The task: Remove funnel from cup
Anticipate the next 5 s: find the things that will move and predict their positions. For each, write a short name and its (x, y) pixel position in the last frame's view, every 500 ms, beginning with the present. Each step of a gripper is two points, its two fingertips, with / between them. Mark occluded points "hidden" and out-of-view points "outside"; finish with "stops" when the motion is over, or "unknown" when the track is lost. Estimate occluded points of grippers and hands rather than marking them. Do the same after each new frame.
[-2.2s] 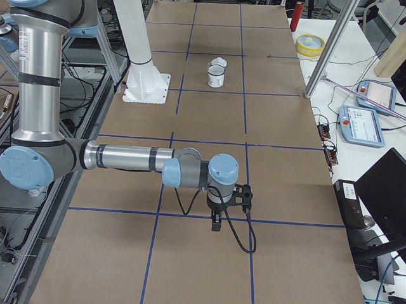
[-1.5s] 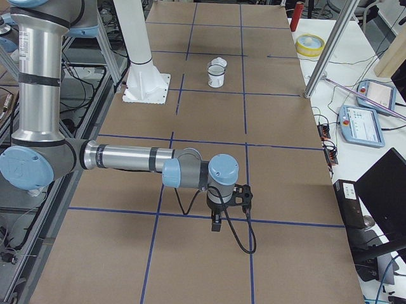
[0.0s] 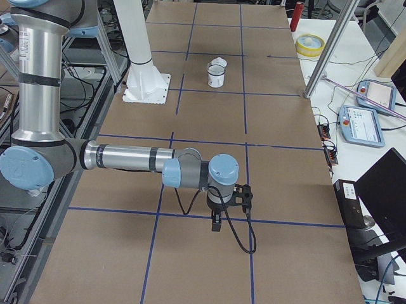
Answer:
clear funnel: (216, 70) (216, 70) (216, 70) (216, 70) (216, 70) (216, 70) (216, 70) (216, 70) (216, 70) (216, 67) (222, 60)
robot's left gripper: outside (248, 16)/(246, 20) (235, 41)/(237, 46) (223, 55)/(227, 62) (219, 65)/(223, 71) (216, 71)/(218, 76) (215, 72)/(217, 77) (216, 73)/(218, 77) (216, 74)/(218, 77) (216, 74)/(216, 74) (214, 62)/(214, 62)

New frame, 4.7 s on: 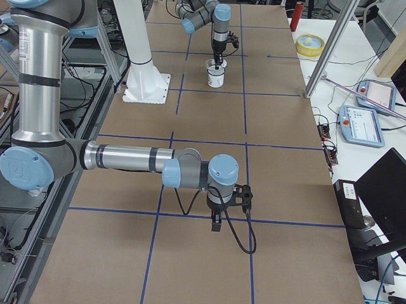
clear funnel: (216, 66) (225, 57) (235, 49) (256, 49) (262, 54) (268, 59) (266, 62) stops
robot's left gripper: (215, 71)/(215, 71) (217, 57)/(217, 57) (239, 48)/(239, 48) (260, 44)/(260, 44) (273, 47)/(274, 46) (271, 53)/(271, 53) (268, 56)/(269, 56) (266, 58)/(267, 58) (265, 56)/(271, 52) (253, 45)/(262, 43) (237, 36)/(241, 42)

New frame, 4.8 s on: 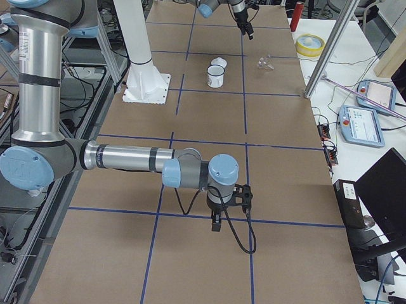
white lid with knob: (219, 63) (219, 63) (219, 63) (219, 63) (219, 63) (219, 63) (219, 63) (219, 63) (219, 61) (218, 58) (218, 54)
robot's left gripper: (242, 37)/(249, 42) (233, 39)/(235, 43) (226, 47)/(228, 53) (219, 56)/(221, 63) (218, 56)/(218, 64) (218, 56)/(218, 64) (218, 58)/(218, 65) (218, 59)/(218, 65) (218, 60)/(218, 63) (218, 56)/(219, 59) (217, 50)/(217, 53)

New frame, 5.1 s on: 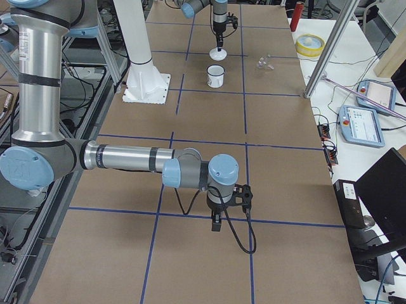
white lid with knob: (218, 54) (217, 59) (216, 64) (216, 66) stops
robot's left gripper: (217, 50)/(218, 54) (220, 57)/(222, 61) (217, 62)/(218, 65) (216, 63)/(217, 66) (215, 64)/(216, 67) (214, 64)/(215, 68) (214, 65)/(215, 68) (214, 58)/(217, 67) (226, 36)/(227, 44) (243, 10)/(240, 17) outside/(235, 5)

